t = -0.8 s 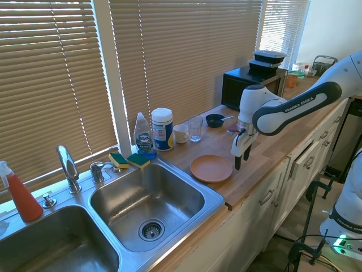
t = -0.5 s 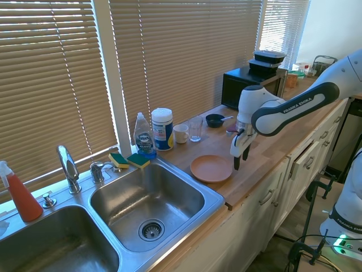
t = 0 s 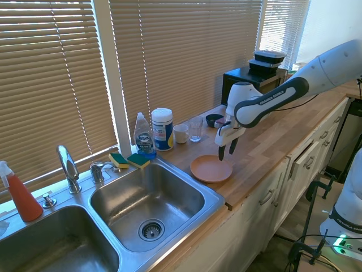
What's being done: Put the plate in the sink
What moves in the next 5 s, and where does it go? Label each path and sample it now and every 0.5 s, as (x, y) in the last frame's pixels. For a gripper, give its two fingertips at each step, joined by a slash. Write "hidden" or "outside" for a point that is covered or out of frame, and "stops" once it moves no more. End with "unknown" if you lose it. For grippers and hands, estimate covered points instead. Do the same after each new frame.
orange plate: (211, 168) (211, 168) (211, 168) (210, 169) (210, 169) (209, 169) (202, 169) (184, 185) (164, 208) (156, 227) (156, 232)
gripper: (232, 156)/(223, 162) (223, 159)/(213, 164) (222, 162)/(213, 166) (221, 164)/(216, 166) (220, 165)/(218, 165) (219, 164)/(218, 164) (212, 159)/(212, 159) (193, 167)/(193, 167) (174, 190)/(174, 190) (166, 209)/(166, 209) (165, 208)/(163, 210)

